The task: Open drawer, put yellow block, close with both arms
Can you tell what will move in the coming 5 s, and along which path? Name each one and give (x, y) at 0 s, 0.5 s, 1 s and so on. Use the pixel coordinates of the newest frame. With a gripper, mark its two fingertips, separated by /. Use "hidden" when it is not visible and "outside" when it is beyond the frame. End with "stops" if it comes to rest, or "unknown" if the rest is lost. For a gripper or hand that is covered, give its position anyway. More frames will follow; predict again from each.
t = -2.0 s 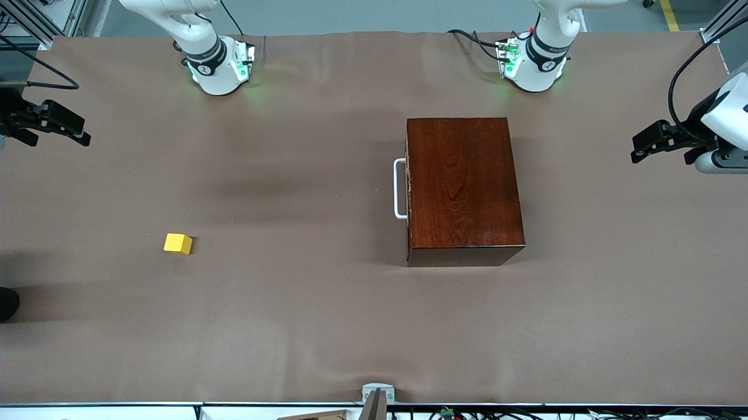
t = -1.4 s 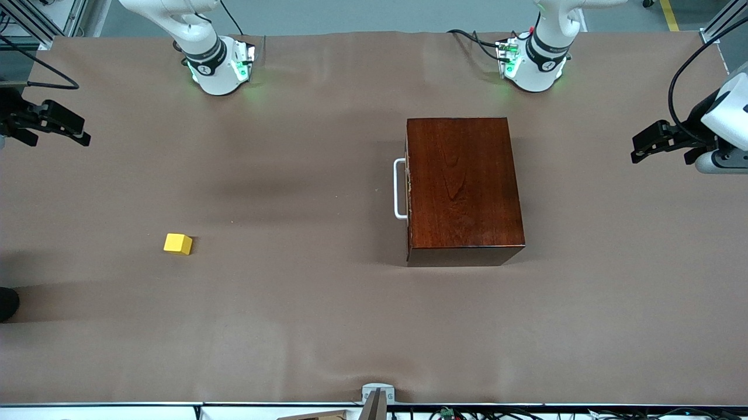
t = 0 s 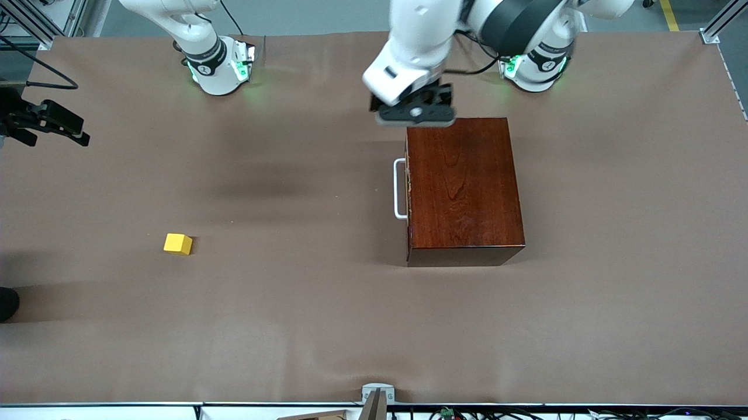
wooden drawer with white handle: (453, 190) (453, 190) (453, 190) (453, 190) (453, 190) (453, 190) (451, 190) (445, 190) (440, 190) (433, 190) (425, 190)
robot's left gripper: (385, 119)/(428, 120) (351, 164)/(388, 166) (350, 174)/(384, 177) (364, 175)/(397, 178) (367, 180)/(399, 181) (365, 183)/(397, 183) (364, 186)/(396, 186) (352, 189)/(384, 187) (350, 191)/(382, 190) (340, 189)/(372, 189) (335, 188)/(368, 188)
robot's right gripper: (38, 142)/(86, 142) (37, 142)/(86, 142) (40, 144)/(88, 144) (50, 158)/(97, 158) (57, 167)/(102, 167) (65, 179)/(109, 179) (77, 205)/(119, 205) (91, 221)/(131, 222) (109, 235)/(146, 236) (120, 246)/(155, 248) (131, 254)/(165, 256)

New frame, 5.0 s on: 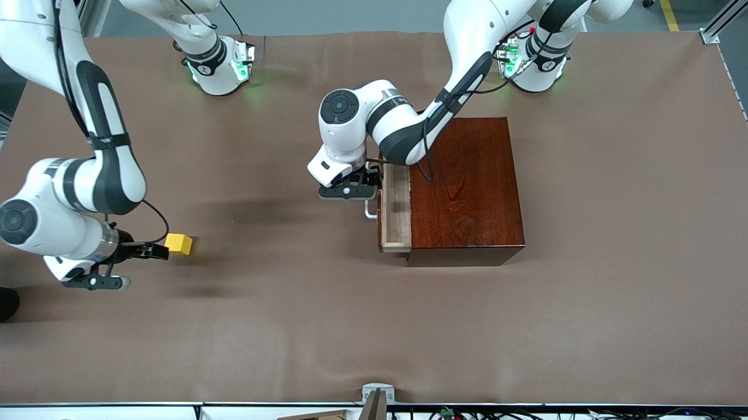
yellow block: (178, 244) (178, 244) (178, 244) (178, 244) (176, 248) (165, 258) (167, 270) (199, 261) (249, 243) (301, 227) (348, 214)
wooden drawer with white handle: (424, 190) (416, 190) (407, 190) (397, 190) stops
robot's left gripper: (335, 188)/(368, 188) (327, 187)/(359, 188) (317, 186)/(350, 189) (307, 185)/(340, 188) (301, 184)/(334, 187) (302, 179)/(336, 180) (337, 171)/(377, 168) (461, 156)/(509, 155) (550, 147)/(600, 144) (627, 148)/(677, 146) (627, 150)/(676, 150)
robot's right gripper: (132, 254)/(165, 256) (151, 244)/(182, 245) (158, 244)/(189, 243) (165, 243)/(192, 242) (168, 247)/(186, 246) (154, 257)/(173, 254) (151, 271)/(171, 263) (185, 265)/(203, 251) (234, 250)/(248, 231) (290, 231)/(299, 210) (342, 219)/(346, 198)

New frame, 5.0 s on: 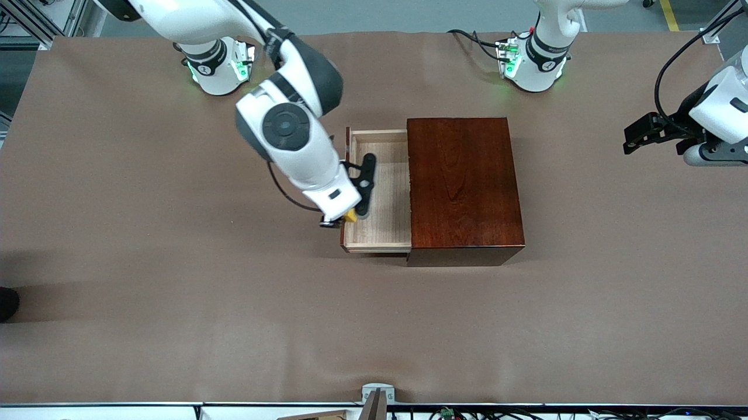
yellow block: (349, 213) (373, 195) stops
robot's left gripper: (627, 151)/(676, 151) (627, 155)/(676, 155) (625, 155)/(674, 155) (625, 156)/(674, 156) (625, 157)/(673, 157) (622, 156)/(671, 157) (588, 151)/(637, 156) (483, 119)/(526, 137) (409, 110)/(440, 138) (338, 134)/(351, 169) (324, 163)/(326, 194)
robot's right gripper: (344, 219)/(347, 198) (371, 201)/(370, 182) (374, 201)/(373, 182) (378, 200)/(378, 182) (381, 206)/(379, 176) (370, 208)/(370, 175) (312, 223)/(322, 187) (232, 239)/(258, 203) (141, 241)/(179, 209) (72, 213)/(119, 188) (54, 178)/(103, 166)

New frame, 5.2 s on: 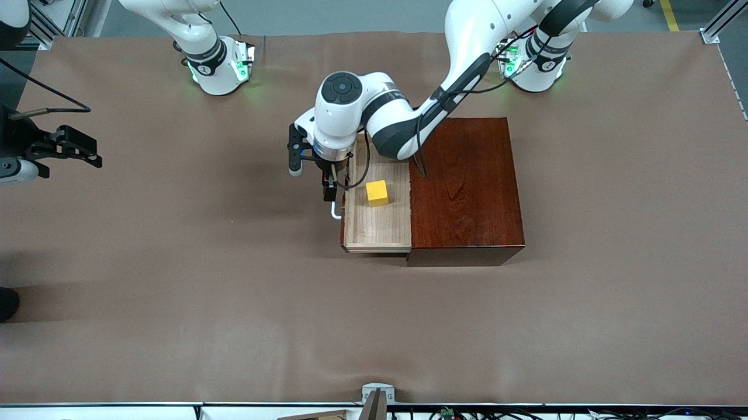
yellow block: (376, 192) (378, 193) (389, 194) (408, 194) hidden hidden hidden hidden hidden hidden hidden
wooden drawer with white handle: (392, 190) (394, 191) (404, 191) (427, 191) (440, 191) (450, 190) stops
robot's left gripper: (326, 169)/(327, 198) (336, 170)/(338, 200) (347, 171)/(349, 201) (374, 170)/(377, 200) (386, 170)/(390, 200) (400, 168)/(405, 198) (394, 168)/(401, 198) (377, 161)/(401, 184) (475, 167)/(525, 170) (601, 165)/(654, 166) (630, 139)/(681, 138)
robot's right gripper: (51, 172)/(99, 163) (62, 157)/(108, 151) (66, 149)/(111, 145) (52, 150)/(99, 147) (48, 150)/(96, 146) (45, 149)/(93, 146) (38, 148)/(87, 146) stops

